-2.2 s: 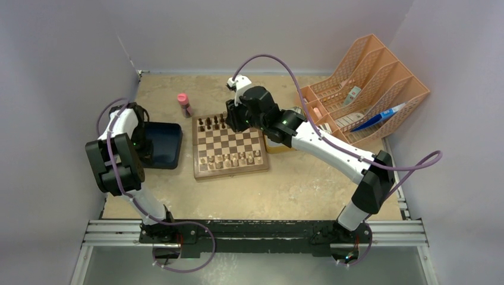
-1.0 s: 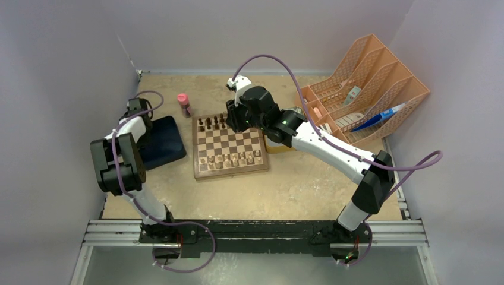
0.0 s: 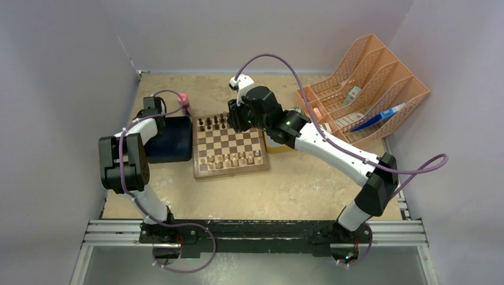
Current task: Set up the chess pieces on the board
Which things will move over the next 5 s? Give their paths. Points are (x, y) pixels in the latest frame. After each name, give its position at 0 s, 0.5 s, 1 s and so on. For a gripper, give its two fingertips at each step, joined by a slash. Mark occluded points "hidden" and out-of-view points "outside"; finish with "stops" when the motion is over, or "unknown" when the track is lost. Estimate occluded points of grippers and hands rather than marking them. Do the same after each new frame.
light wooden chess piece: hidden hidden (154, 142) (154, 142) (154, 142) (154, 142) (154, 142) hidden hidden (160, 126) hidden
robot's left gripper: (145, 138)/(146, 139) (146, 141)/(148, 141) (146, 141)/(152, 140) (150, 128)/(156, 128) (161, 127)/(167, 132) (164, 133)/(168, 138) (159, 139)/(163, 145) (155, 137)/(159, 144) (156, 139)/(158, 142) (161, 123)/(163, 125) (169, 104)/(171, 105)

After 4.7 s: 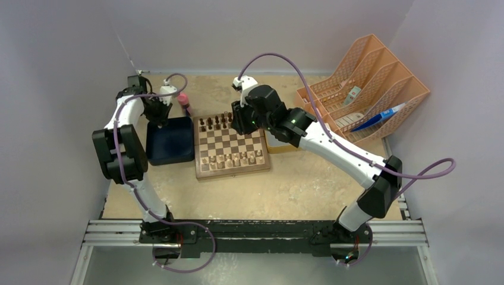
light wooden chess piece: (160, 126) hidden (194, 122) (204, 134) (207, 146) (208, 147) hidden (207, 160) (203, 157) (199, 156) (204, 166)
robot's left gripper: (165, 122)/(167, 123) (171, 94)/(174, 94) (192, 117)/(193, 116) (199, 135)/(200, 135) (204, 146)/(205, 145) (206, 147)/(207, 146) (210, 153)/(211, 153) (209, 158)/(210, 158) (198, 153)/(200, 153) (196, 151)/(198, 151) (198, 164)/(201, 163)
robot's right gripper: (232, 124)/(237, 121) (232, 118)/(238, 115) (221, 126)/(228, 122) (204, 166)/(212, 159) (197, 154)/(205, 148) (202, 152)/(205, 150) (207, 157)/(209, 154) (207, 162)/(209, 159) (214, 166)/(223, 153) (239, 158)/(250, 146) (242, 159)/(253, 148)

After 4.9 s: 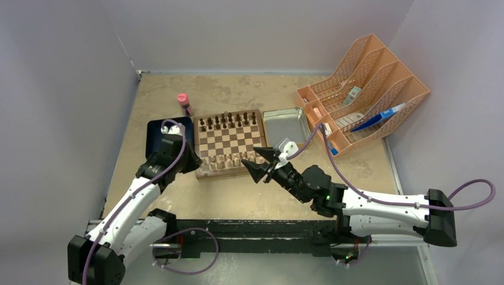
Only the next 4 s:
robot's left gripper: (198, 161)/(201, 161) (196, 166)/(199, 165) (199, 163)/(201, 162) (200, 163)/(202, 162) (201, 164)/(203, 163) (199, 164)/(205, 162) (199, 164)/(205, 162) (204, 147)/(216, 149) (204, 167)/(216, 171)
robot's right gripper: (242, 159)/(253, 147) (243, 159)/(253, 149) (243, 160)/(254, 149) (244, 159)/(254, 149) (244, 160)/(254, 149) (244, 160)/(255, 150) (244, 162)/(255, 152) (241, 164)/(261, 155) (260, 159)/(279, 158)

